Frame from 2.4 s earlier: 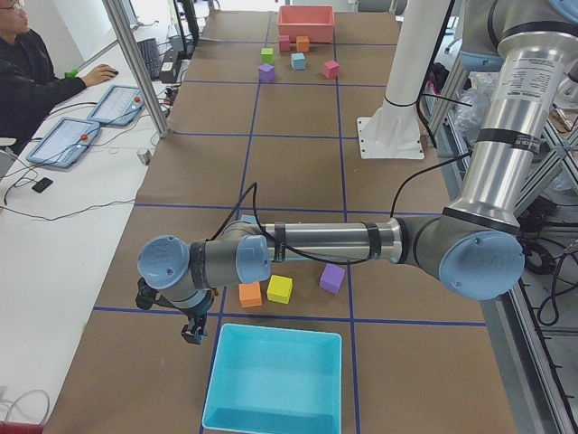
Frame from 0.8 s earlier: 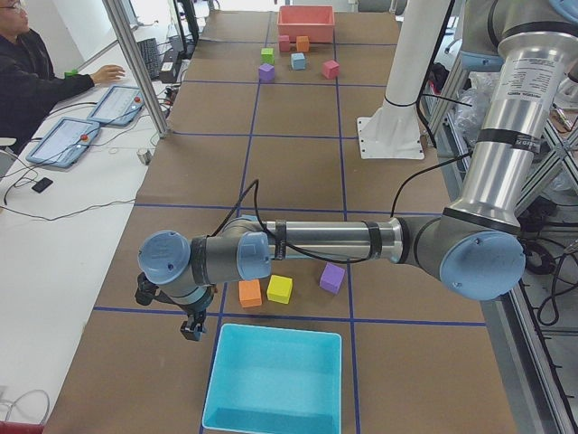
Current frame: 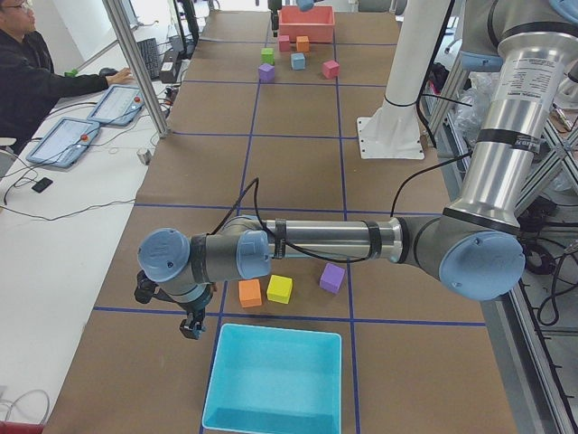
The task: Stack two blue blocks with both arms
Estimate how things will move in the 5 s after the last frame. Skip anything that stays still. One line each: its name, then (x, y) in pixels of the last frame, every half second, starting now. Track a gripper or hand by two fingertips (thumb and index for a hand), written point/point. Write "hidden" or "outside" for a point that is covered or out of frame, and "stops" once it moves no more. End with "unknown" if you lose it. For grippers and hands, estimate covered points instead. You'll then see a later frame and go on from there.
light blue block: (298, 61) (298, 61) (298, 61) (298, 61) (298, 61) (298, 61) (298, 61) (298, 62) (298, 62) (295, 64) (290, 72)
hand on the left: (122, 71)/(132, 71) (116, 70)/(126, 71) (110, 69)/(121, 71) (107, 69)/(118, 72) stops
robot's right gripper: (276, 38)/(274, 31) (289, 48)/(287, 41) (293, 55)/(291, 48) (297, 58)/(295, 50) (300, 58)/(297, 50) (301, 61)/(297, 52) (299, 63)/(295, 55) (298, 64)/(295, 55) (297, 64)/(295, 58) (296, 64)/(294, 59) (285, 70)/(283, 65)

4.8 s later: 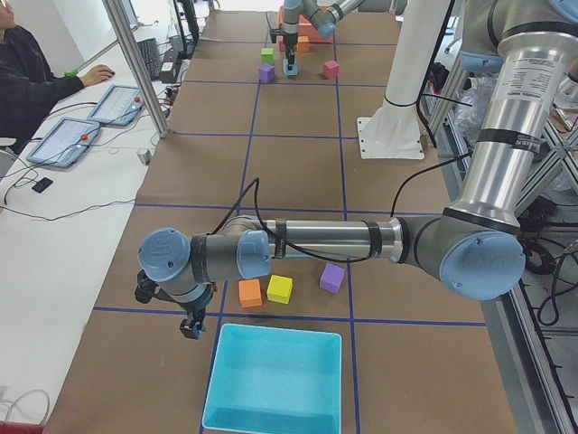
light blue block: (290, 67) (290, 83) (291, 98) (289, 111) (286, 120) (286, 124) (286, 128) stops
robot's left gripper: (202, 328)/(214, 292) (202, 328)/(214, 292) (203, 327)/(214, 291) (203, 327)/(214, 291) (205, 328)/(215, 291) (205, 327)/(216, 291) (205, 327)/(216, 291) (205, 328)/(216, 291) (206, 328)/(216, 292) (203, 325)/(214, 289) (198, 274)/(206, 242)
robot's right gripper: (290, 68)/(288, 63) (279, 78)/(278, 72) (287, 101)/(287, 96) (287, 115)/(287, 108) (284, 123)/(285, 116) (282, 127)/(283, 120) (284, 130)/(285, 123) (285, 133)/(286, 125) (285, 133)/(286, 120) (268, 103)/(269, 92) (250, 40)/(249, 32)

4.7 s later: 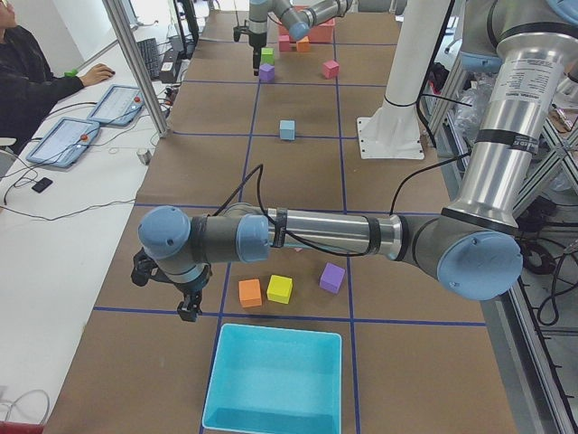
robot's left gripper: (198, 313)/(209, 277) (206, 251)/(213, 222) (224, 219)/(232, 195) (228, 220)/(237, 198) (230, 233)/(238, 212) (234, 237)/(242, 215) (239, 233)/(246, 212) (243, 231)/(248, 210) (245, 234)/(250, 212) (248, 236)/(253, 215) (248, 237)/(253, 217)
robot's right gripper: (256, 76)/(257, 66) (252, 21)/(251, 12) outside outside outside stops

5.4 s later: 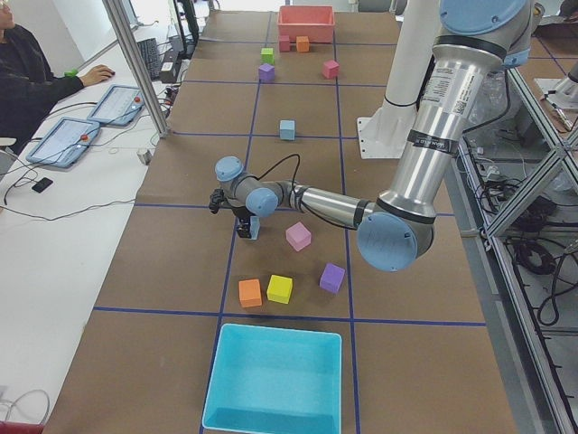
light blue block: (248, 227) (247, 214) (245, 202) (252, 178) (268, 145) (280, 119) (283, 113) (285, 116) stops
hand on the right: outside outside outside outside outside outside outside (106, 49)/(115, 47) (114, 49)/(123, 47) (129, 49)/(138, 47) (144, 49)/(153, 47)
robot's left gripper: (249, 237)/(254, 219) (250, 235)/(254, 221) (248, 224)/(251, 211) (249, 181)/(250, 169) (272, 146)/(270, 135) (284, 124)/(283, 114) (283, 118)/(283, 108) (284, 122)/(285, 113) (288, 124)/(289, 115) stops

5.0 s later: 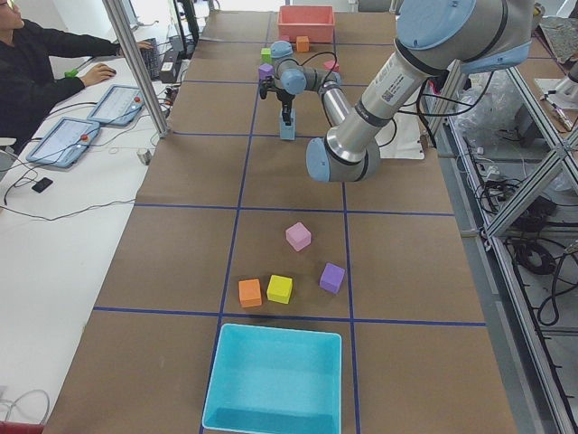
robot's left gripper: (288, 125)/(289, 116) (288, 125)/(289, 117) (288, 125)/(289, 116) (287, 125)/(289, 113) (280, 118)/(283, 102) (252, 141)/(257, 122) (228, 215)/(238, 190) (225, 268)/(236, 239) (224, 292)/(235, 261) (224, 294)/(235, 264) (226, 299)/(237, 268)

